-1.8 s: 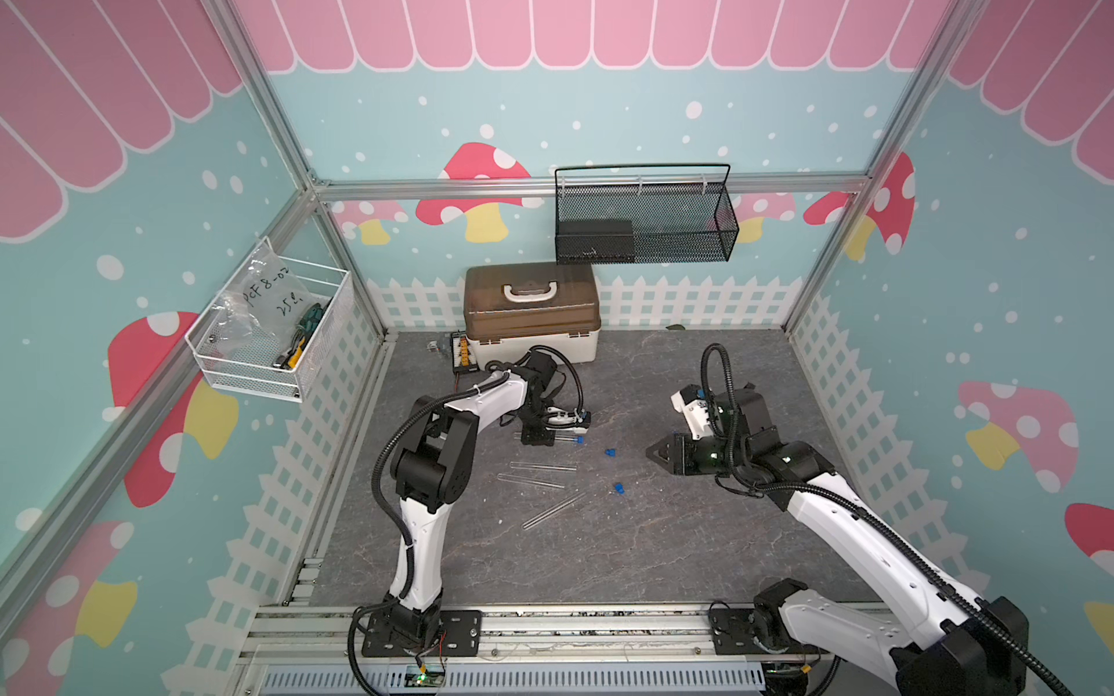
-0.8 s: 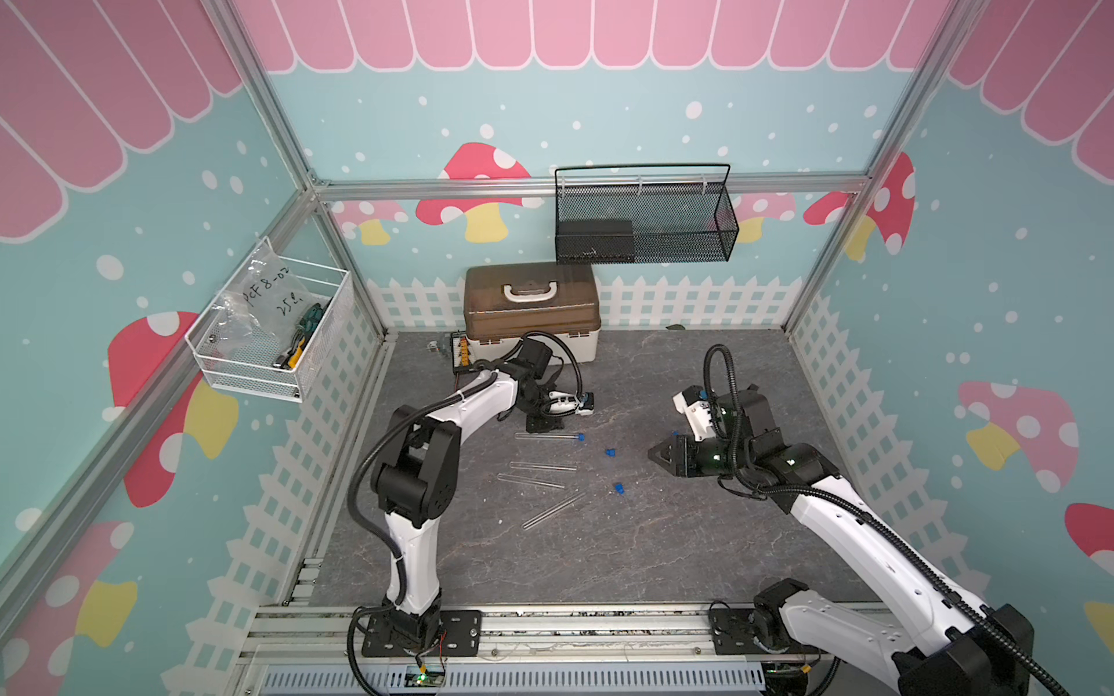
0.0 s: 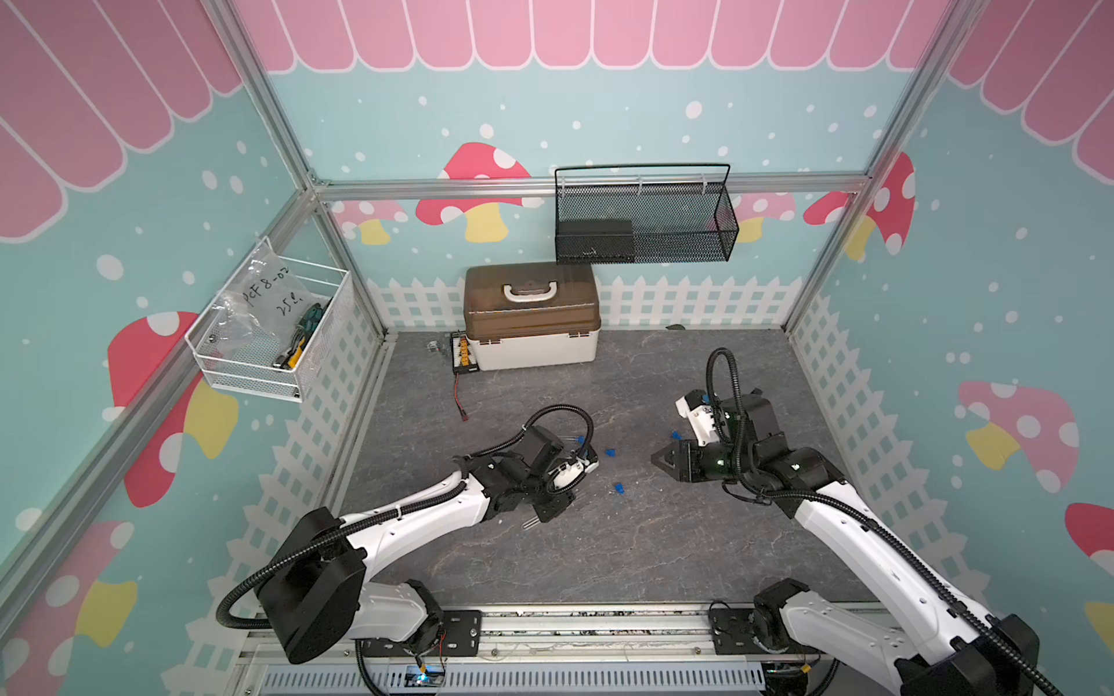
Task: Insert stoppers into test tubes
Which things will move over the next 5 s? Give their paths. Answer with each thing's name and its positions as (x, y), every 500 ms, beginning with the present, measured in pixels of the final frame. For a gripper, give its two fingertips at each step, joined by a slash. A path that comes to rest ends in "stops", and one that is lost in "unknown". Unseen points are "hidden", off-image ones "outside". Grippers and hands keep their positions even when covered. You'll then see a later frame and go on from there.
clear test tube: (554, 512) (554, 512) (554, 512) (553, 512) (552, 511) (557, 508) (564, 504) (571, 499) stops
robot's left gripper: (565, 485)/(572, 497) (557, 498)/(565, 512) (555, 503)/(562, 514) (557, 505)/(561, 512) (558, 506)/(560, 511) (565, 503)/(567, 508) (569, 502)/(571, 507) (579, 499)/(581, 505) (589, 497)/(590, 503) stops
robot's right gripper: (653, 458)/(665, 458) (654, 463)/(666, 462) (656, 466)/(668, 465) (657, 472)/(669, 471) (658, 473)/(670, 473) (657, 473)/(670, 473) (653, 476)/(665, 476) (634, 483)/(648, 486) (614, 487)/(627, 490) (603, 494)/(614, 496) (602, 493)/(609, 495)

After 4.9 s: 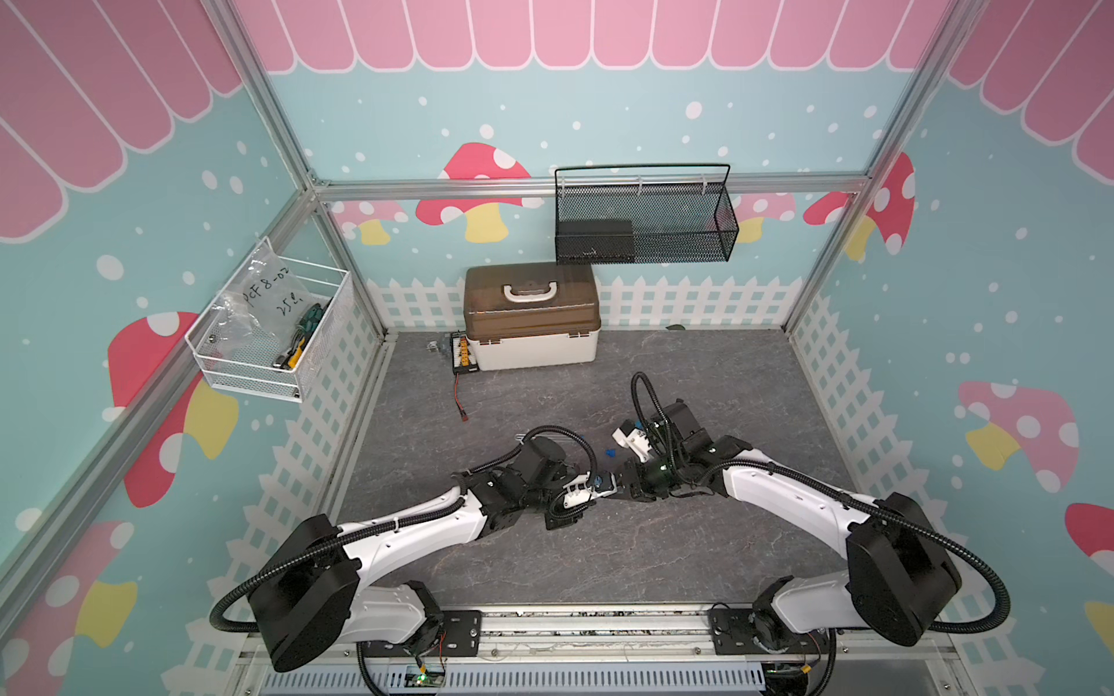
clear test tube: (580, 498) (580, 497) (580, 496) (576, 495) (576, 496) (570, 487) (542, 449) (533, 435) stops
robot's left gripper: (592, 495)/(593, 501) (592, 494)/(593, 499) (591, 492)/(593, 499) (581, 488)/(584, 501) (583, 495)/(585, 501) (579, 486)/(581, 492) (547, 444)/(551, 448) (539, 427)/(543, 430) stops
robot's right gripper: (601, 493)/(609, 495) (601, 493)/(606, 494) (601, 493)/(604, 494) (599, 491)/(602, 491) (597, 491)/(600, 492) (603, 479)/(614, 480) (640, 454)/(655, 450) (622, 485)/(637, 478) (613, 488)/(624, 483) (615, 489)/(620, 487) (626, 486)/(629, 485)

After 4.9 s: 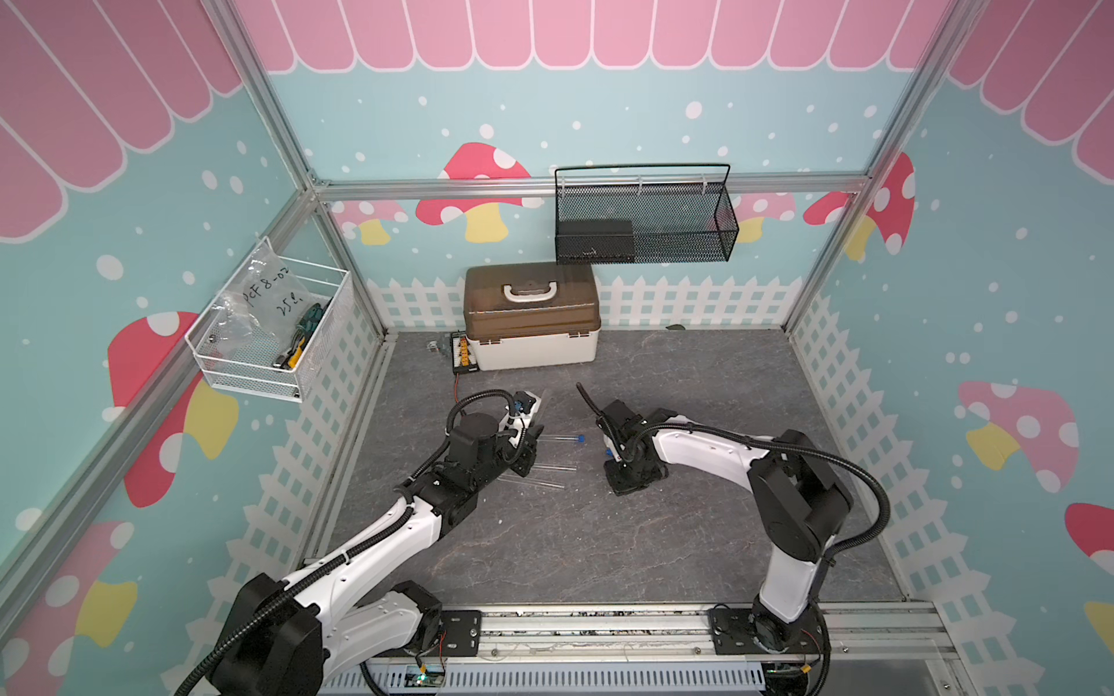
robot's right gripper: (622, 488)/(625, 487) (641, 492)/(645, 494) (632, 495)/(635, 498) (629, 495)/(633, 499) (626, 488)/(635, 498) (633, 441)/(647, 439) (642, 483)/(639, 466) (635, 495)/(626, 480) (629, 494)/(623, 485) stops

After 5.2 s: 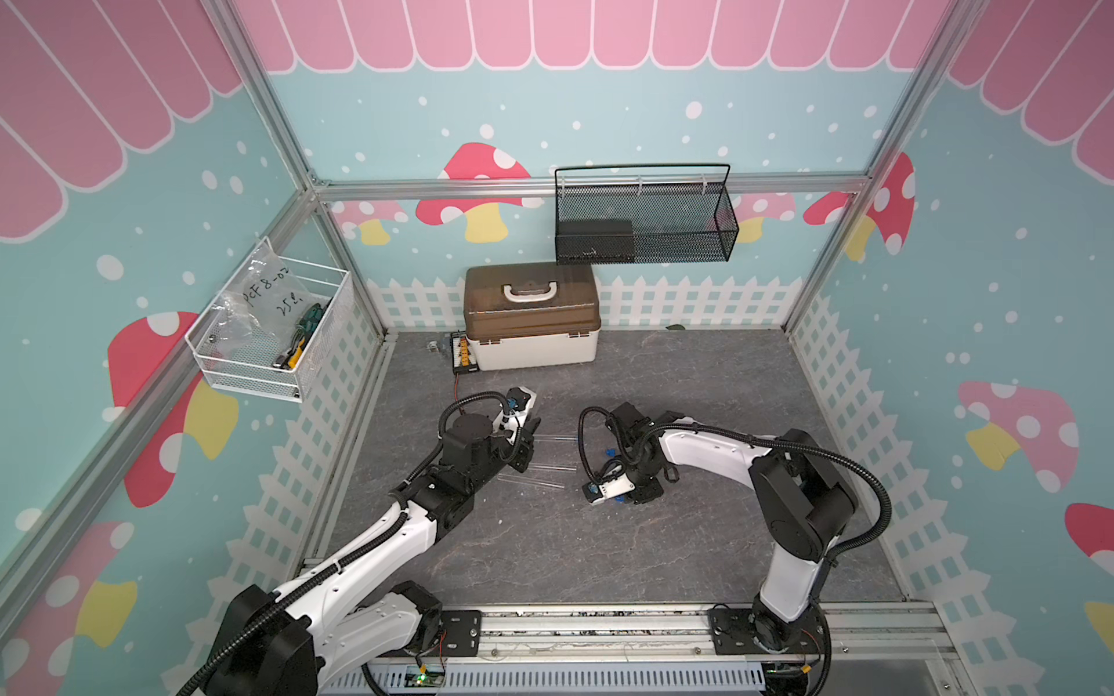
robot's left gripper: (532, 416)/(537, 419) (532, 416)/(537, 419) (532, 416)/(537, 419) (532, 416)/(537, 419) (532, 416)/(537, 419) (532, 416)/(537, 419) (532, 416)/(537, 419) (532, 416)/(537, 419) (532, 416)/(537, 419) (532, 416)/(537, 419) (539, 437)/(543, 443)

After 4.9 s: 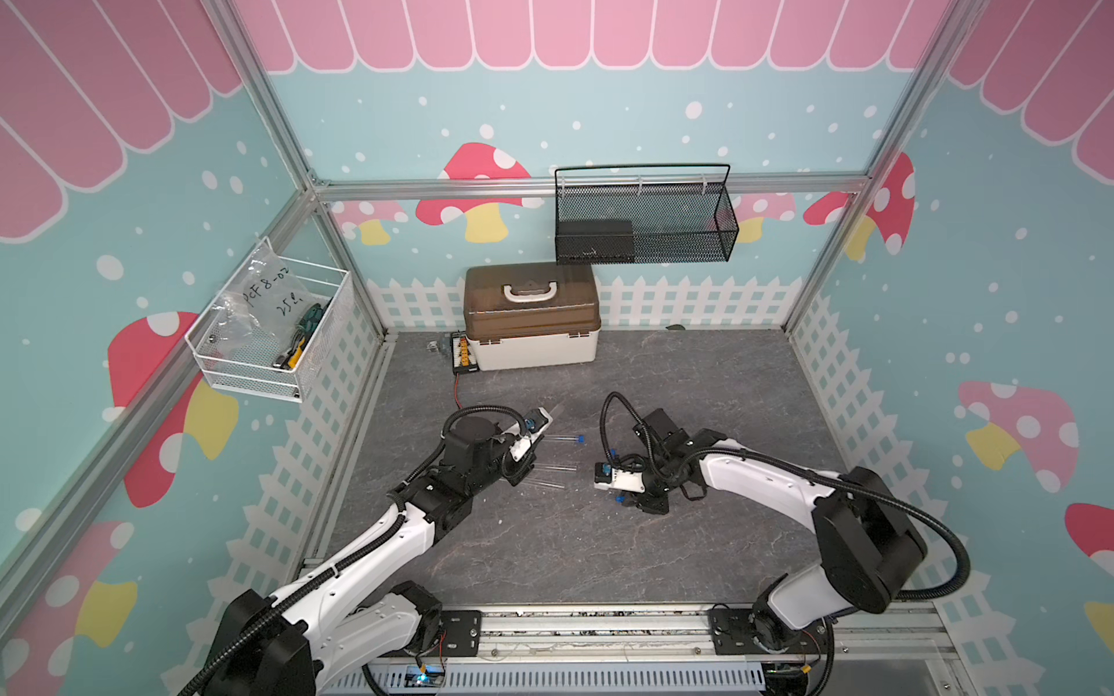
clear test tube: (538, 433) (557, 462) (566, 475) (567, 477) (567, 479) (567, 481) (567, 482) (567, 483) (567, 487) (569, 498) (569, 501)
robot's left gripper: (536, 431)/(540, 436) (561, 465)/(562, 471) (564, 473)/(564, 480) (564, 470)/(564, 476) (563, 473)/(563, 479) (563, 475)/(563, 481) (564, 475)/(564, 481) (565, 472)/(564, 478) (566, 484)/(566, 490) (569, 500)/(568, 506) (568, 507)/(567, 514)

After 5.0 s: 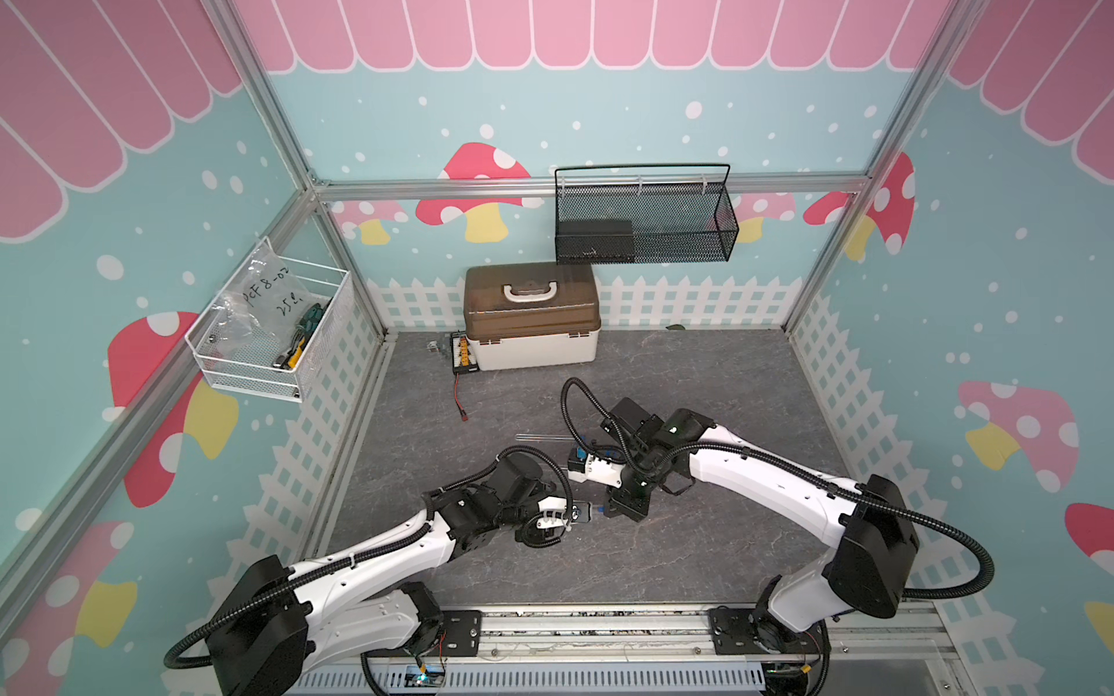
clear test tube: (569, 501) (566, 503) (567, 503) (554, 455) (557, 447) (555, 447) (554, 447) (554, 449) stops
blue stopper: (606, 510) (603, 509) (605, 510) (590, 455) (591, 447) (588, 448) (585, 449) stops
robot's left gripper: (568, 507)/(567, 514) (574, 494)/(574, 500) (564, 501)/(564, 508) (552, 450)/(552, 456) (555, 441)/(554, 447) (551, 446)/(551, 451) (547, 446)/(547, 451) (547, 444)/(546, 452) (553, 434)/(552, 444) (541, 465)/(540, 475) (542, 471)/(540, 482)
robot's right gripper: (604, 511)/(605, 509) (576, 500)/(579, 483) (610, 448)/(628, 428) (647, 434)/(670, 422) (649, 441)/(671, 429) (644, 447)/(661, 436) (640, 449)/(655, 439) stops

